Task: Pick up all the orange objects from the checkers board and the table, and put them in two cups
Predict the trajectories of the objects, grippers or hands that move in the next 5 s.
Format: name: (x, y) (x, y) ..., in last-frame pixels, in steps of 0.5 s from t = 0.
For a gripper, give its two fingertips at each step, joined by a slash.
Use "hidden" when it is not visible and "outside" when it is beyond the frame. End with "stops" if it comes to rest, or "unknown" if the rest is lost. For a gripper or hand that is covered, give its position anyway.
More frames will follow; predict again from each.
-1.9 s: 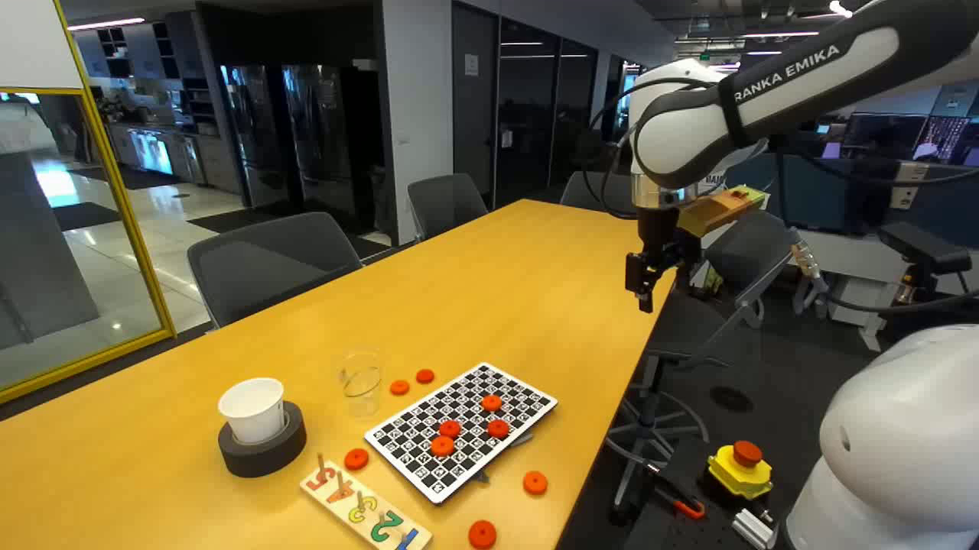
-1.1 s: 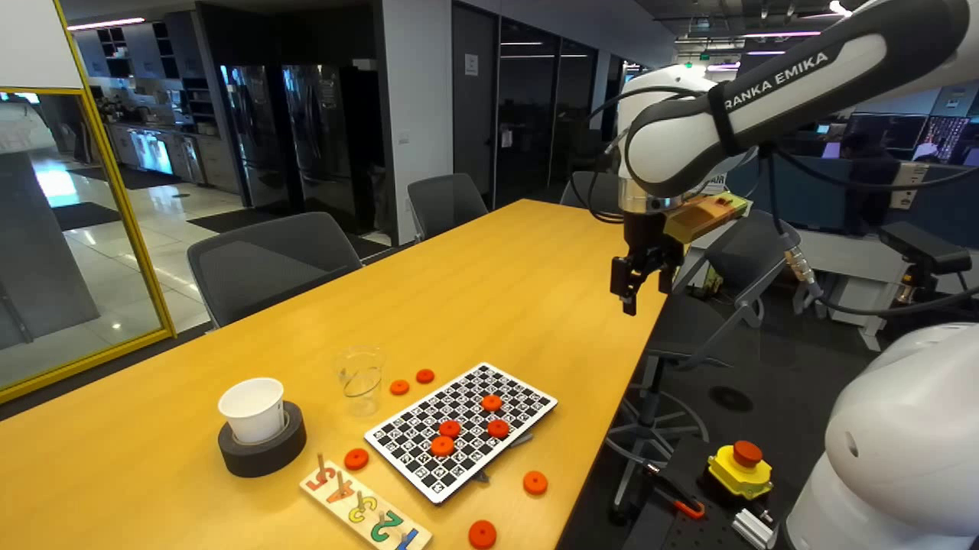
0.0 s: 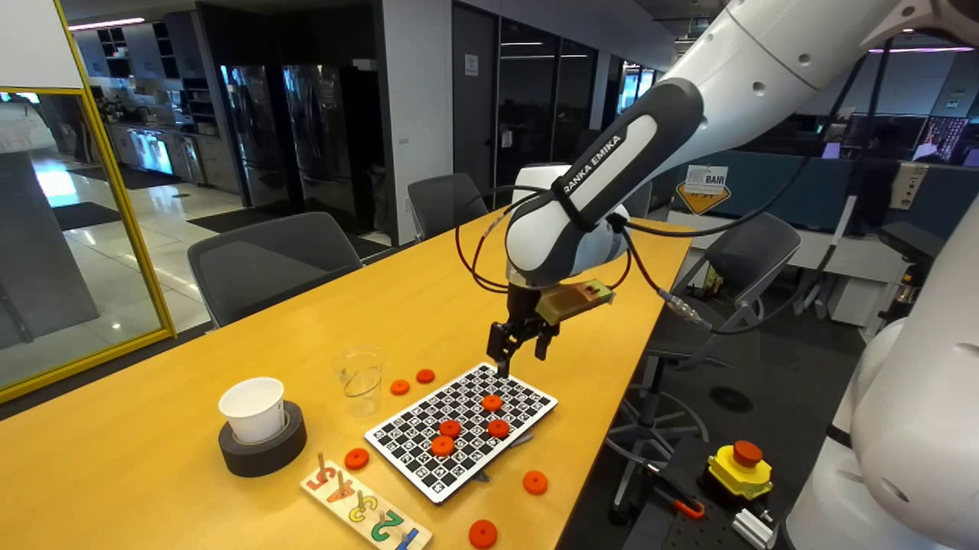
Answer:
orange disc: (491, 402) (491, 402) (491, 402) (491, 402) (491, 402) (492, 402) (494, 400) (470, 366) (423, 342) (389, 339) (367, 345)
gripper: (539, 358)/(505, 375) (521, 372)/(488, 389) (513, 383)/(480, 400) (512, 386)/(479, 404) (510, 388)/(478, 406) (505, 394)/(482, 406) (499, 396)/(485, 404) (479, 363)/(466, 373) (428, 334)/(413, 344) (394, 333)/(379, 344) (371, 338)/(357, 349)

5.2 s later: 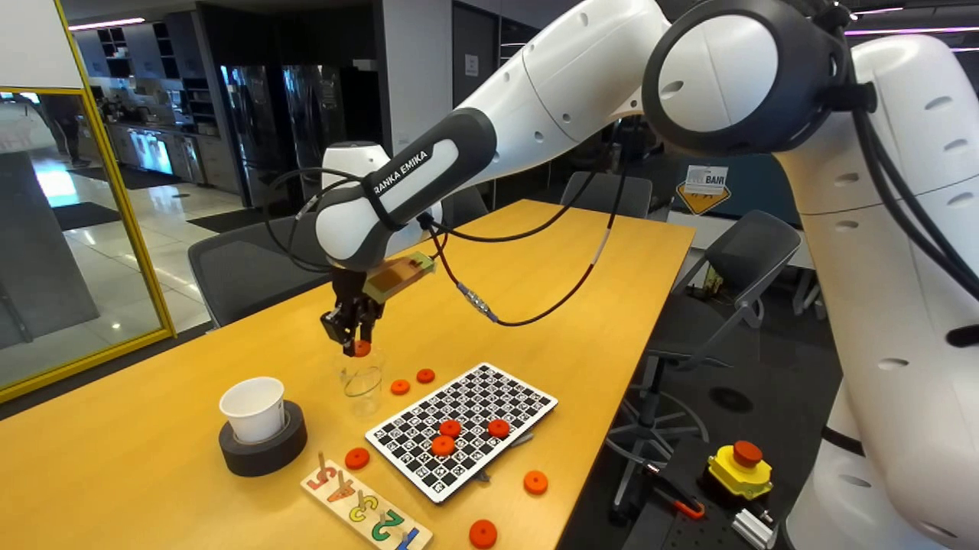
orange disc: (359, 348) (363, 373) (367, 400) stops
gripper: (366, 342)/(351, 353) (367, 345)/(347, 360) (375, 331)/(345, 357) (393, 316)/(376, 346) (403, 319)/(404, 349) (400, 340)/(413, 367) (401, 360)/(417, 385) (395, 367)/(410, 391) (395, 370)/(409, 393) stops

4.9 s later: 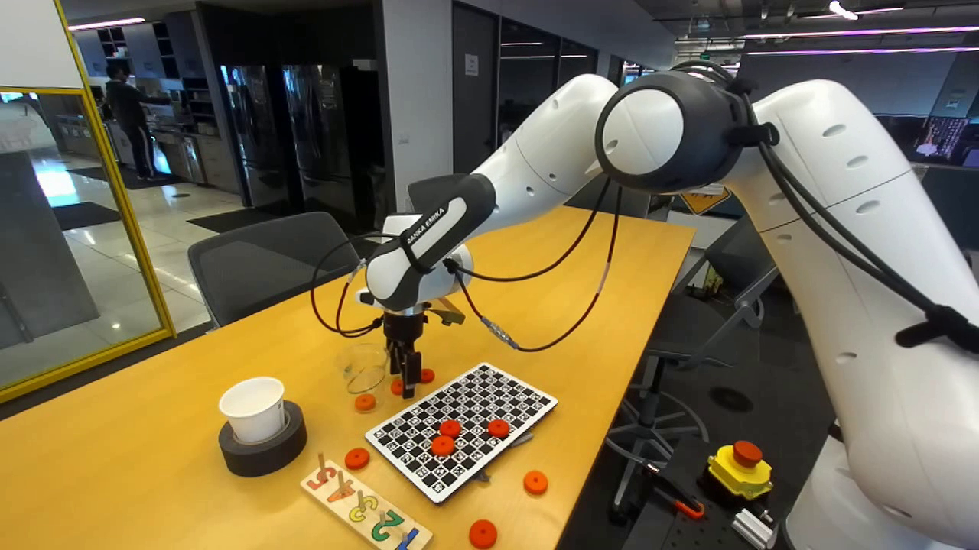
orange disc: (399, 387) (399, 386) (399, 378) (399, 355) (387, 335) (371, 341) (369, 352) (365, 392) stops
gripper: (396, 374)/(409, 397) (398, 379)/(405, 392) (399, 379)/(404, 390) (403, 347)/(406, 358) (390, 324)/(393, 336) (368, 336)/(371, 350) (368, 343)/(372, 357) (372, 333)/(378, 358) (386, 316)/(389, 346) (417, 323)/(418, 350) (421, 349)/(418, 377)

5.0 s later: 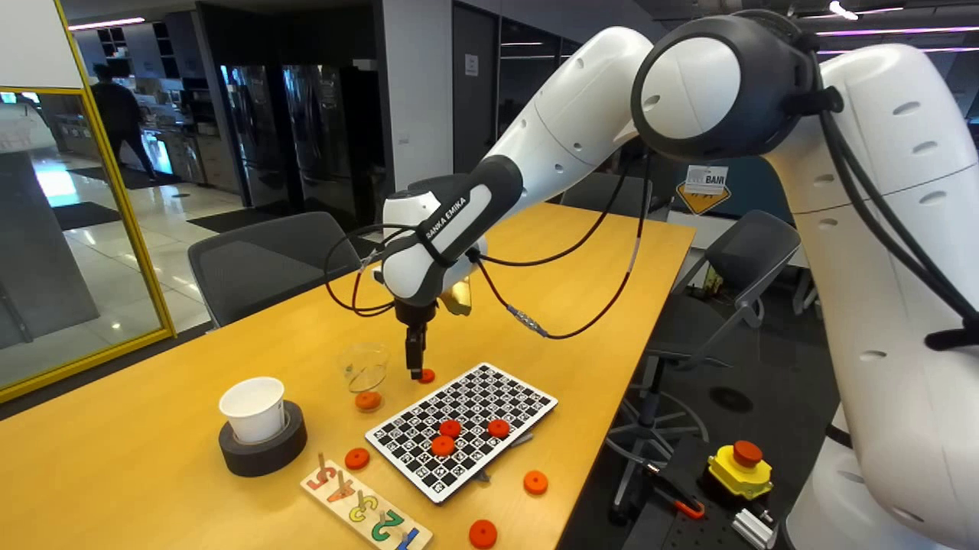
red-orange disc: (425, 376) (425, 376) (425, 376) (425, 376) (425, 376) (416, 354) (407, 333) (359, 316) (305, 342) (275, 362) (249, 377)
gripper: (421, 349)/(418, 377) (424, 365)/(419, 393) (427, 362)/(421, 389) (428, 363)/(421, 390) (424, 368)/(420, 385) (424, 367)/(420, 379) (405, 328)/(400, 341) (355, 306)/(351, 321) (297, 339)/(293, 356) (269, 355)/(266, 372) (243, 371)/(242, 388)

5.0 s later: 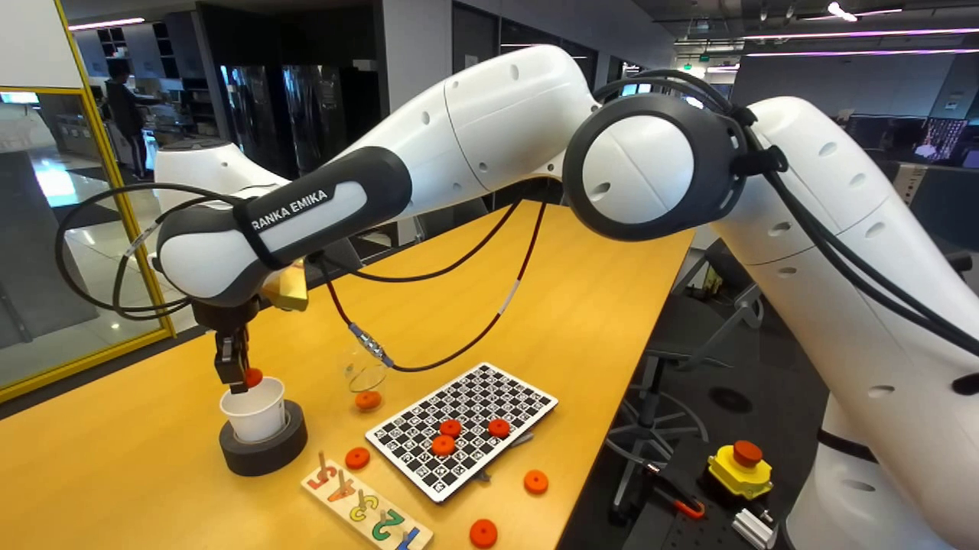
gripper: (243, 371)/(242, 388) (241, 381)/(239, 399) (241, 363)/(238, 399) (258, 332)/(249, 370) (322, 323)/(313, 359) (359, 370)/(374, 406) (362, 398)/(393, 431) (354, 412)/(391, 442) (351, 426)/(388, 454) (341, 430)/(376, 458) (338, 435)/(373, 462)

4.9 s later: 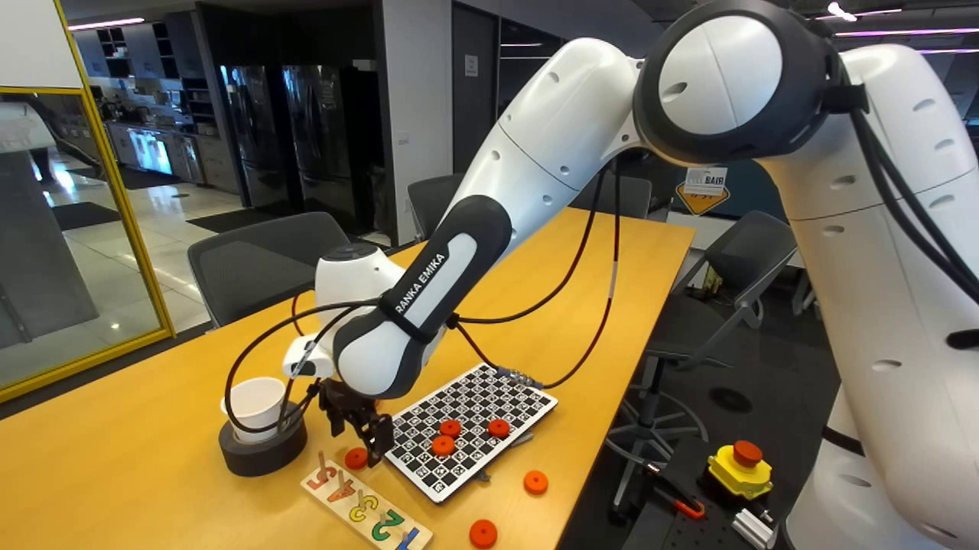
red-orange disc: (356, 458) (355, 457) (354, 456) (346, 433) (329, 395) (300, 368) (282, 371) (264, 376) hidden hidden hidden
gripper: (339, 434)/(373, 462) (340, 438)/(371, 463) (348, 448)/(363, 460) (343, 435)/(358, 447) (326, 379)/(342, 392) (296, 358)/(312, 372) (276, 361)/(292, 374) (261, 368)/(277, 380) (246, 373)/(263, 383) (244, 369)/(268, 385) (250, 349)/(281, 375)

